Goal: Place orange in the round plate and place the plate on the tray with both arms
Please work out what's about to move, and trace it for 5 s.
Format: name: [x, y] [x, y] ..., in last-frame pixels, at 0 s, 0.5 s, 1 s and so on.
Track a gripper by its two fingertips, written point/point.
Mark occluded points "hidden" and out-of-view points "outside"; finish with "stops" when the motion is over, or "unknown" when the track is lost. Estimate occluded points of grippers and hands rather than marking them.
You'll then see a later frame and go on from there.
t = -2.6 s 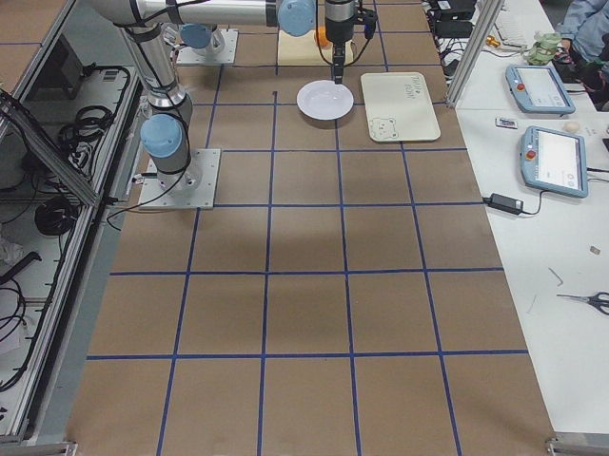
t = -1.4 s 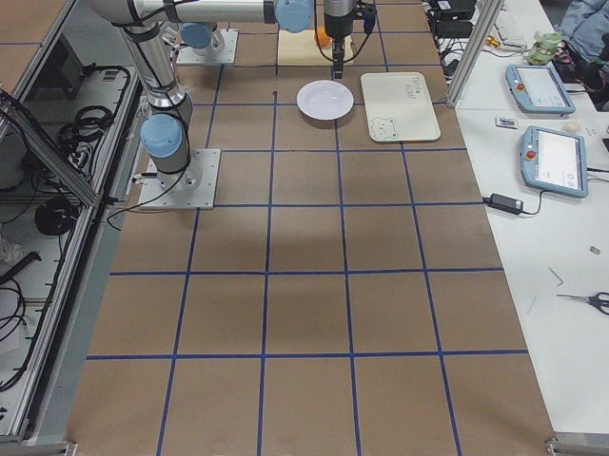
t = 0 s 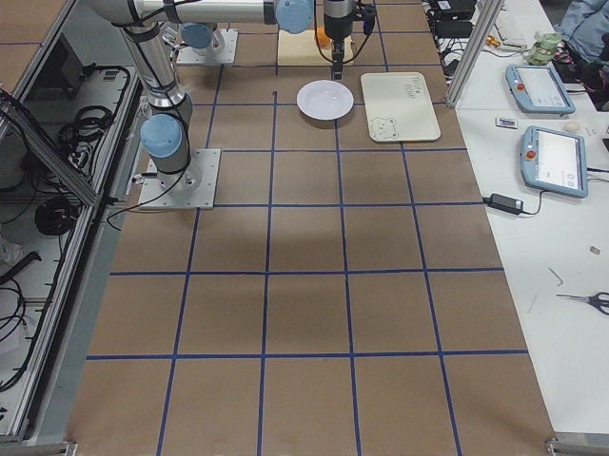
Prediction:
robot's left gripper: outside outside outside outside outside outside outside outside outside/[325, 12] [322, 16]/[326, 29] [320, 26]/[325, 39]

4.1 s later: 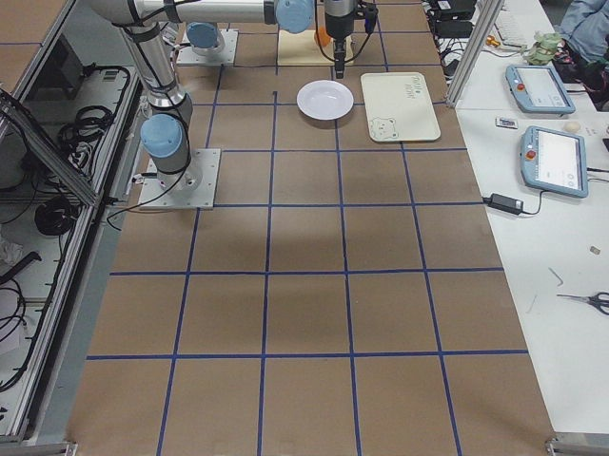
orange: [324, 36] [324, 36] [324, 36] [325, 35] [326, 34] [328, 40] [333, 57] [336, 74] [330, 92] [330, 98] [333, 99]
robot's left gripper: [321, 5]/[326, 18] [322, 19]/[326, 32] [320, 28]/[324, 40] [321, 30]/[325, 43] [323, 30]/[327, 41] [331, 25]/[337, 36] [342, 38]/[352, 47] [333, 71]/[343, 80] [326, 85]/[336, 93] [332, 65]/[343, 75] [341, 28]/[350, 40]

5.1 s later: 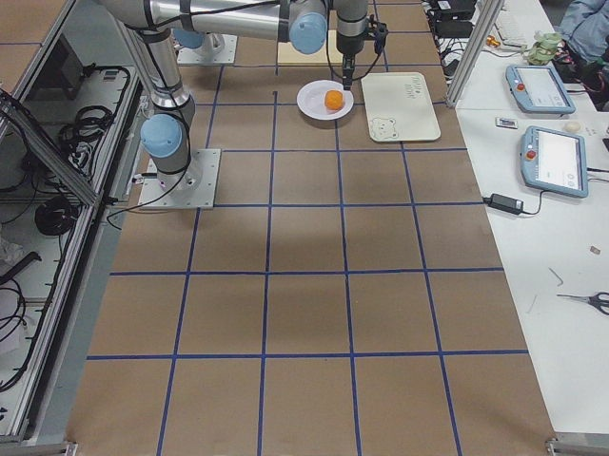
orange: [334, 100] [334, 100] [334, 100] [334, 100] [334, 100] [334, 100] [334, 97] [337, 93] [361, 84] [378, 82] [388, 89]
white round plate: [324, 100] [324, 100] [324, 100] [324, 100] [324, 100] [324, 100] [325, 99] [330, 96] [353, 88] [371, 87] [381, 94]
robot's left gripper: [343, 16]/[352, 28] outside/[346, 6] outside/[347, 8] outside/[345, 6] outside outside/[336, 0] outside/[335, 1] stops
robot's right gripper: [349, 68]/[347, 89] [353, 88]/[351, 110] [336, 101]/[333, 123] [326, 101]/[323, 122] [320, 104]/[318, 125] [322, 107]/[319, 126] [323, 111]/[321, 122] [324, 111]/[323, 113] [343, 104]/[342, 106] [378, 99]/[377, 101] [390, 111]/[390, 112]

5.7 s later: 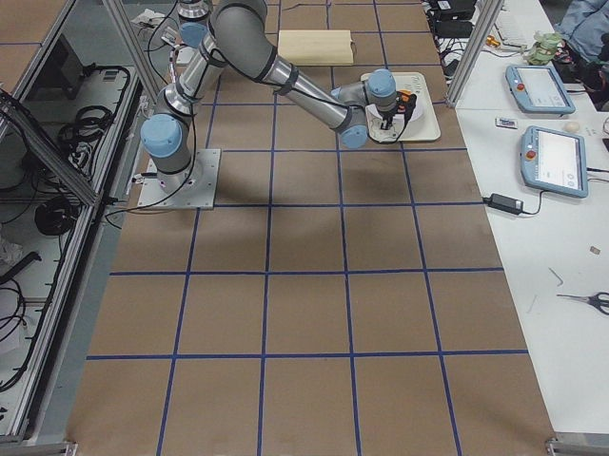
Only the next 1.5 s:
robot's right gripper: [392, 116]/[390, 124] [402, 104]/[397, 125] [389, 82]/[387, 102] [353, 56]/[352, 75]

